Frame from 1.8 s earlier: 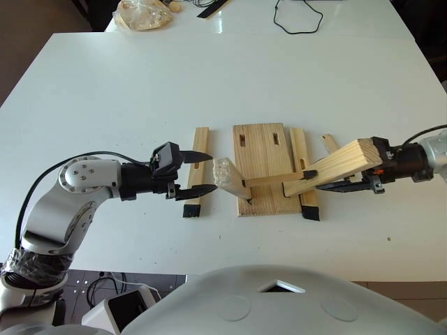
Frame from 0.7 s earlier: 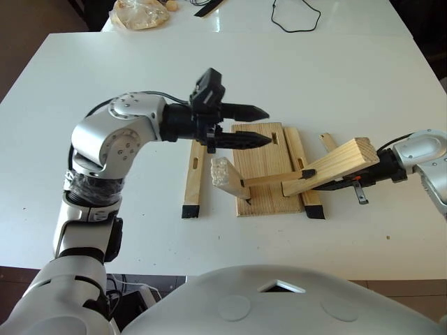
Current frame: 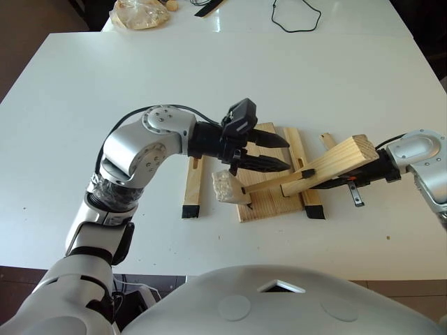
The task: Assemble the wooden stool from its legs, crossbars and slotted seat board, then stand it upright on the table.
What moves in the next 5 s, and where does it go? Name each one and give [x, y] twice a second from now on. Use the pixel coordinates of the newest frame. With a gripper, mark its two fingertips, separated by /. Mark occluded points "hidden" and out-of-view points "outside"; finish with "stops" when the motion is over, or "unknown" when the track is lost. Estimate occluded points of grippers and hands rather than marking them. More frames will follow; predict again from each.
partly assembled wooden stool: [277, 172] [277, 172] [276, 172] [274, 166] [270, 157] [270, 156] [269, 157] [261, 161] [260, 160] [262, 156] [261, 145]
left gripper: [290, 145]/[291, 167] [306, 142]/[305, 164] [303, 162]/[301, 180] [296, 146]/[297, 162] [257, 104]/[263, 120] [201, 142]/[210, 167] [207, 158]/[214, 189] [224, 166]/[229, 198] [226, 167]/[232, 196] [224, 166]/[231, 192] [221, 149]/[230, 174]
right gripper: [310, 178]/[305, 188] [309, 178]/[305, 188] [308, 179]/[303, 188] [305, 179]/[301, 186] [304, 177]/[301, 182] [324, 154]/[318, 165] [322, 152]/[315, 166] [312, 156]/[305, 173] [306, 156]/[300, 173] [302, 156]/[297, 172] [297, 151]/[293, 164]

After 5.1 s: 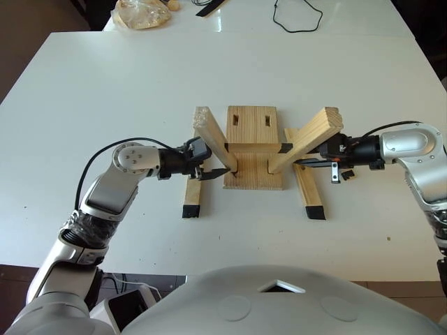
partly assembled wooden stool: [261, 143] [261, 143] [261, 143] [260, 142] [258, 141] [254, 150] [255, 148] [257, 144] stops
slotted wooden leg with black tip: [196, 172] [196, 172] [196, 172] [196, 172] [196, 172] [196, 172] [195, 172] [193, 172] [192, 172] [186, 168] [185, 167]
slotted wooden leg with black tip: [304, 173] [304, 173] [304, 173] [304, 173] [304, 173] [306, 174] [307, 174] [307, 174] [308, 174] [331, 168] [338, 168]
short wooden crossbar: [337, 156] [337, 156] [337, 156] [337, 156] [337, 156] [344, 159] [346, 160] [346, 160] [348, 160] [352, 160] [356, 161]
left gripper: [221, 145]/[230, 170] [214, 146]/[223, 171] [216, 142]/[225, 169] [218, 138]/[226, 168] [219, 137]/[224, 167] [224, 137]/[230, 165] [219, 144]/[225, 171] [211, 153]/[216, 178] [208, 158]/[213, 181] [201, 152]/[209, 175] [206, 146]/[213, 171]
right gripper: [296, 149]/[293, 162] [309, 140]/[304, 155] [316, 127]/[310, 151] [320, 118]/[313, 148] [314, 121]/[304, 150] [278, 148]/[282, 175] [284, 151]/[285, 174] [301, 147]/[295, 166] [304, 151]/[299, 169] [326, 147]/[323, 165] [305, 103]/[300, 123]

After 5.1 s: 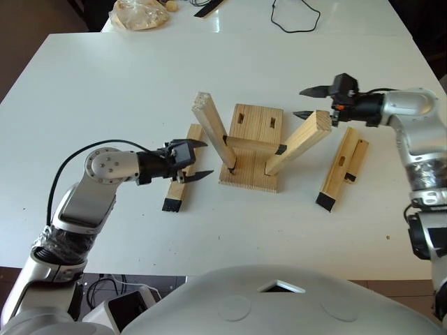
partly assembled wooden stool: [258, 142] [261, 142] [263, 146] [264, 151] [267, 154] [268, 152] [266, 141] [264, 141] [261, 135] stops
slotted wooden leg with black tip: [339, 169] [339, 169] [342, 171] [347, 174] stops
short wooden crossbar: [357, 161] [357, 161] [362, 165] [367, 169] [373, 173] stops
left gripper: [208, 144]/[214, 170] [224, 165]/[228, 192] [225, 169]/[230, 196] [223, 169]/[229, 196] [227, 177]/[231, 204] [230, 165]/[236, 189] [219, 136]/[230, 156] [220, 134]/[231, 154] [214, 129]/[227, 149] [198, 141]/[214, 159] [203, 145]/[218, 162]
right gripper: [299, 93]/[293, 113] [283, 104]/[280, 122] [282, 112]/[281, 131] [285, 119]/[286, 139] [292, 114]/[291, 133] [299, 122]/[302, 141] [292, 150]/[299, 169] [288, 153]/[291, 172] [304, 141]/[300, 159] [368, 162]/[359, 176] [379, 166]/[369, 176]

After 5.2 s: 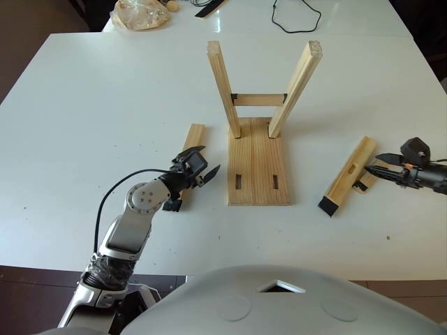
slotted wooden leg with black tip: [349, 176] [345, 174] [342, 173] [342, 173] [342, 173] [342, 173] [341, 174] [340, 174] stops
short wooden crossbar: [371, 174] [375, 173] [379, 174] [381, 176] [378, 175] [370, 173] [365, 172] [362, 171] [361, 161] [350, 132] [316, 91]
left gripper: [206, 147]/[221, 165] [205, 149]/[220, 167] [205, 151]/[219, 169] [205, 150]/[219, 169] [205, 150]/[219, 168] [205, 151]/[220, 169] [206, 151]/[220, 169] [205, 151]/[220, 168] [201, 143]/[216, 161] [216, 121]/[234, 146] [265, 90]/[287, 134]
right gripper: [374, 156]/[364, 167] [369, 159]/[357, 170] [373, 158]/[360, 168] [397, 152]/[383, 162] [409, 152]/[393, 163] [391, 161]/[376, 173] [379, 167]/[364, 181] [373, 172]/[360, 183] [372, 167]/[362, 173] [360, 141]/[351, 149] [327, 105]/[322, 121]

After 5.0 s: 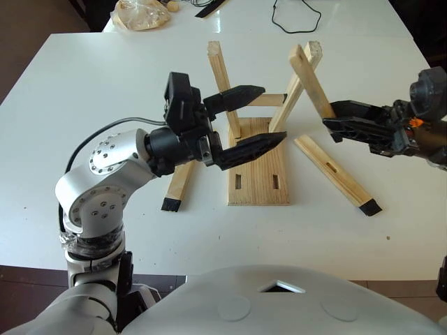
short wooden crossbar: [316, 91] [297, 106] [278, 121] [271, 129] [232, 132] [185, 148] [158, 165] [167, 157] [173, 152] [174, 154] [174, 156]
left gripper: [265, 90]/[287, 134] [274, 96]/[289, 129] [282, 102]/[292, 124] [285, 109]/[293, 126] [241, 117]/[247, 132] [192, 137]/[196, 151] [167, 157]/[170, 170] [176, 148]/[178, 161] [181, 144]/[182, 157] [183, 147]/[183, 160] [185, 150]/[183, 162]
right gripper: [327, 105]/[322, 121] [311, 116]/[307, 133] [295, 126]/[292, 145] [283, 129]/[282, 153] [284, 123]/[282, 148] [287, 123]/[282, 145] [286, 127]/[281, 147] [286, 127]/[280, 147] [285, 128]/[279, 147] [283, 130]/[276, 149] [280, 132]/[273, 151]

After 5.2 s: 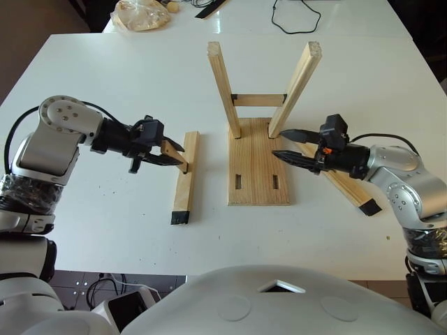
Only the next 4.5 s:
slotted wooden leg with black tip: [186, 178] [189, 177] [191, 181] [191, 181] [191, 181] [191, 180] [180, 173] [164, 163] stops
short wooden crossbar: [175, 156] [178, 155] [180, 158] [179, 158] [179, 158] [182, 158] [179, 150] [158, 143] [157, 144] [153, 143]
left gripper: [185, 151]/[184, 163] [189, 149]/[189, 161] [193, 152]/[195, 174] [195, 125]/[200, 149] [191, 78]/[202, 102] [199, 90]/[208, 107] [201, 120]/[210, 133] [177, 98]/[188, 109] [156, 72]/[169, 81] [151, 61]/[164, 69]

